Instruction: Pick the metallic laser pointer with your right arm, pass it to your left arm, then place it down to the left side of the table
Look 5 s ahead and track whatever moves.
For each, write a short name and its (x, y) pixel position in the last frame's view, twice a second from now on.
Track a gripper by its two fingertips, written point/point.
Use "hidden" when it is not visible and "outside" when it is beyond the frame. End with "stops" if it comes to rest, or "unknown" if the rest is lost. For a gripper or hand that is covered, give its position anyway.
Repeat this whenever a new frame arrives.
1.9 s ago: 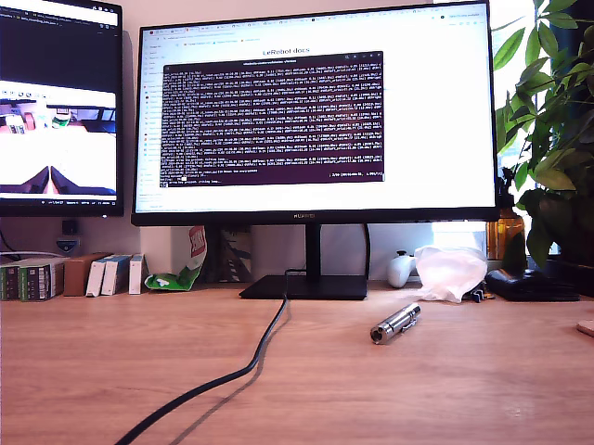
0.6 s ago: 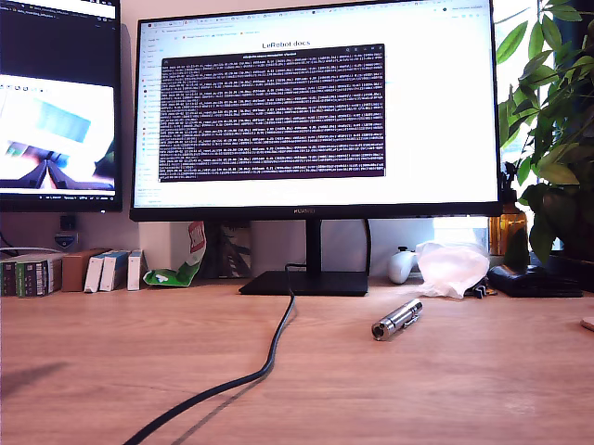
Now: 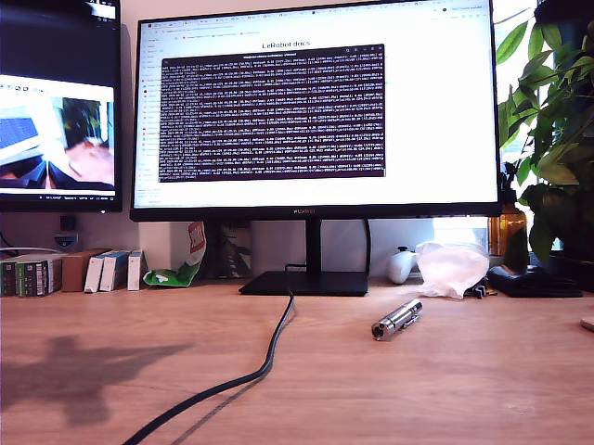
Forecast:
metallic laser pointer: (397, 321) (397, 321) (397, 321) (397, 321) (397, 321) (397, 321) (397, 321) (397, 321) (396, 321) (387, 299) (349, 188)
left gripper: outside (141, 136)/(144, 131) (147, 125)/(150, 119) (147, 124)/(150, 118) (147, 125)/(150, 119) (147, 125)/(149, 120) (146, 126)/(149, 120) (146, 126)/(148, 121) (146, 127)/(148, 121) (152, 115)/(155, 110) (169, 49)/(168, 45)
right gripper: outside (431, 122)/(435, 128) (406, 188)/(411, 193) (390, 259)/(400, 266) (377, 290)/(402, 309) (366, 308)/(398, 334) (375, 307)/(404, 332) (378, 312)/(402, 333) (372, 317)/(385, 333) (356, 295)/(366, 307) (324, 174)/(331, 183)

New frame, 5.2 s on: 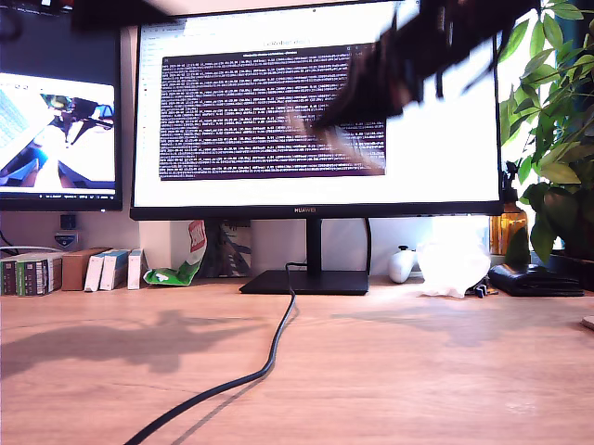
metallic laser pointer: (334, 142) hidden hidden hidden hidden hidden hidden (121, 70) (94, 145) (48, 207) (31, 250)
left gripper: (176, 22)/(174, 18) outside outside outside outside outside outside (153, 77)/(144, 74) (124, 160)/(118, 154) (77, 225)/(82, 218) (52, 274)/(63, 265)
right gripper: (312, 124)/(317, 132) outside outside outside outside outside outside outside (427, 37)/(431, 40) (469, 50)/(473, 54) outside

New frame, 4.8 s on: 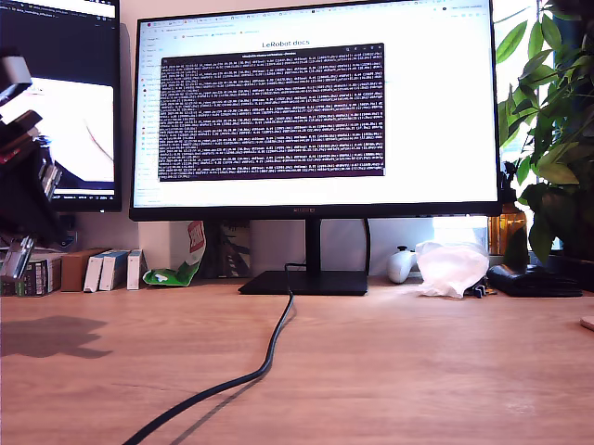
metallic laser pointer: (31, 222) (32, 299) (35, 310) (45, 320) (51, 325) stops
left gripper: (59, 247)/(67, 238) (39, 322)/(58, 313) (43, 330)/(61, 324) (58, 292)/(78, 286) (56, 267)/(65, 264) (41, 259)/(47, 256) outside outside outside outside outside

